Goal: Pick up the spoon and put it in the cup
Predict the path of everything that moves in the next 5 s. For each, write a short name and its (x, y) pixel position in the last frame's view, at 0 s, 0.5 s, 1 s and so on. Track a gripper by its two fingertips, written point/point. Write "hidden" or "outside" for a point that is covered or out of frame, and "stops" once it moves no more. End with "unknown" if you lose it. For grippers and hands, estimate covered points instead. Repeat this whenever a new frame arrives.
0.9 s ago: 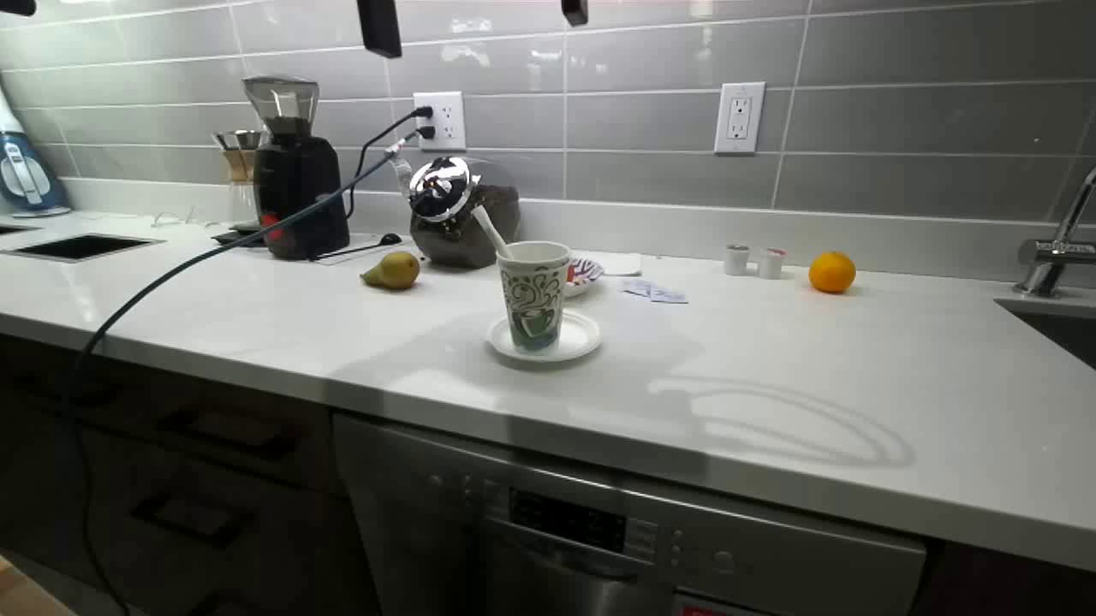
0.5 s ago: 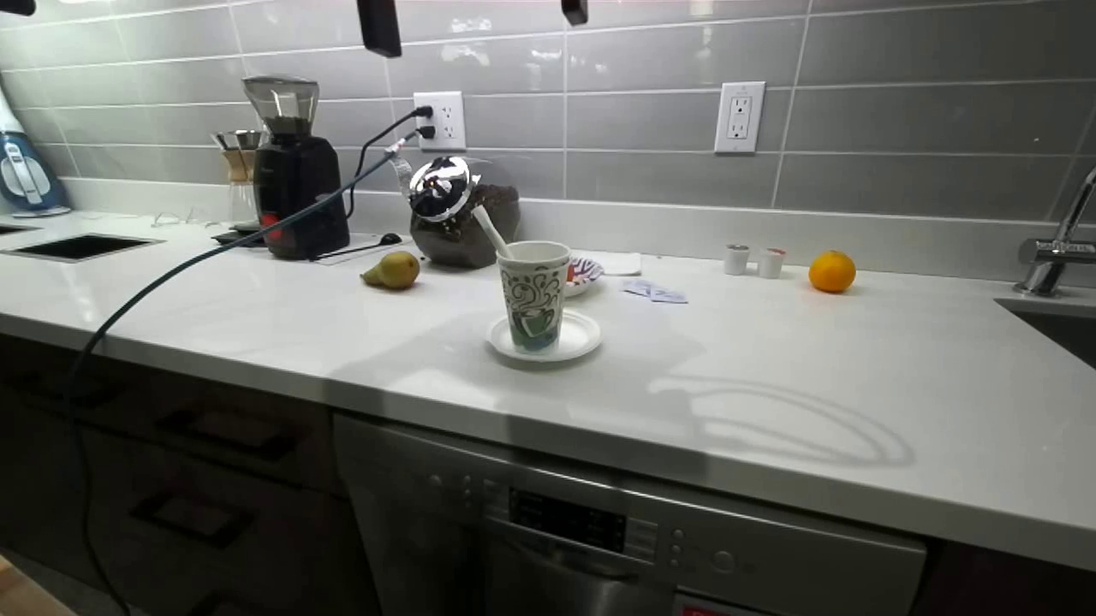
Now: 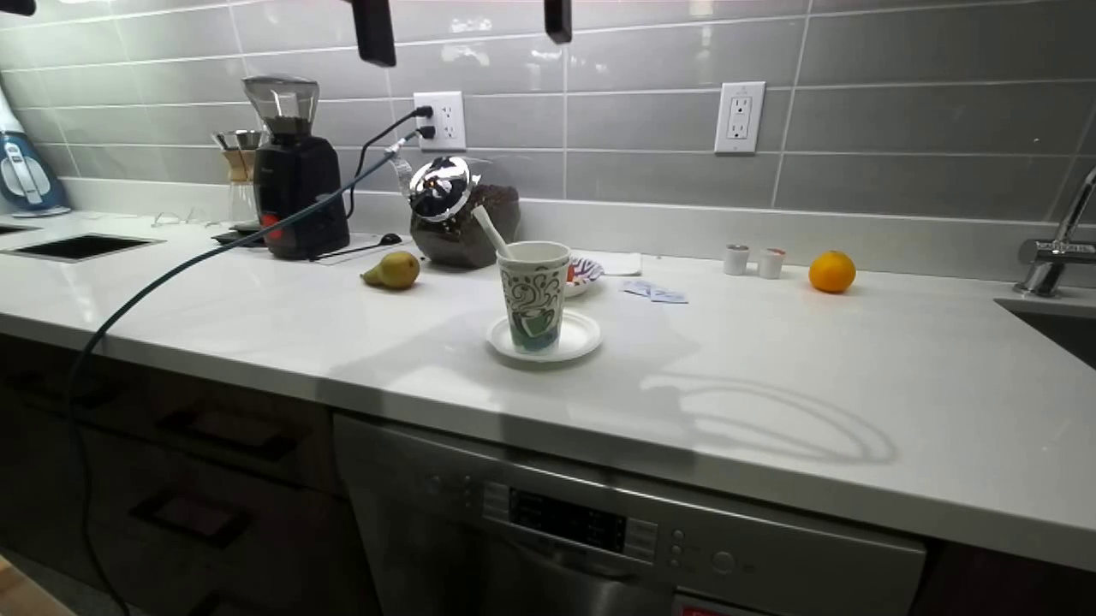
gripper: (561, 34)/(394, 61) (521, 113)/(413, 90) (564, 134)/(483, 106) (602, 181)/(538, 153) (632, 233)/(573, 205) (626, 253)/(569, 222) (603, 267)/(550, 233) (588, 276)/(555, 250) (595, 285)/(570, 265) (586, 296)/(571, 283) (578, 289)/(570, 282)

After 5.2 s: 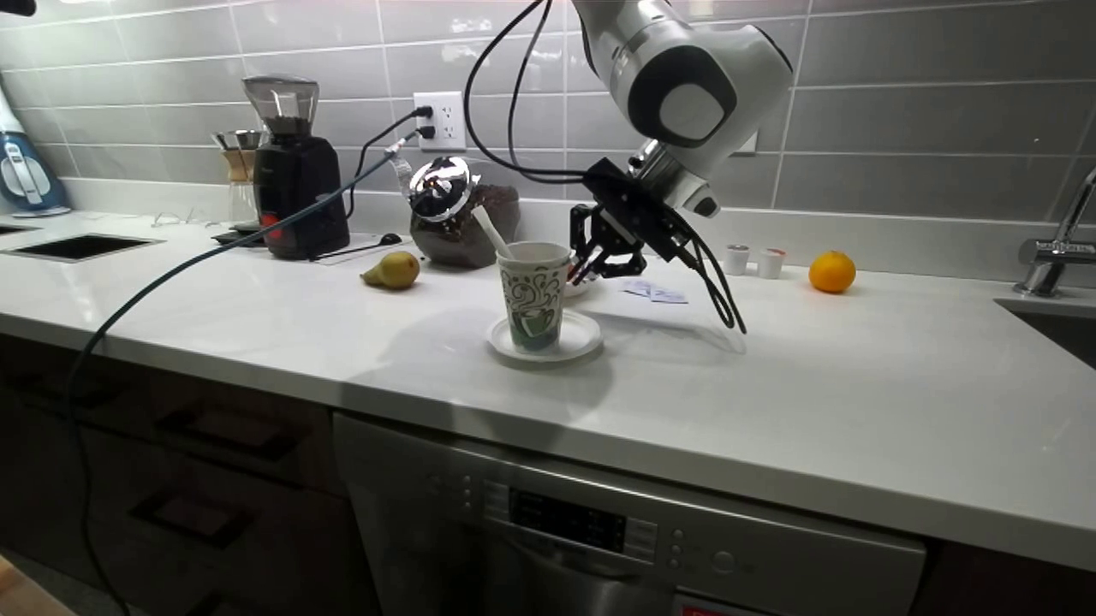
cream plastic spoon: hidden hidden (576, 252) (573, 217) (565, 186) (552, 190) (536, 211) (531, 235) (539, 254) (543, 266) (543, 270)
gripper: (576, 286)/(571, 282) (572, 276)/(570, 274) (579, 252)/(577, 250) (574, 207)/(572, 205) (559, 170)/(556, 167) (550, 171)/(548, 168) (531, 182)/(528, 180) (526, 213)/(524, 210) (538, 229)/(536, 227) (544, 242)/(542, 240) (551, 253)/(536, 233)

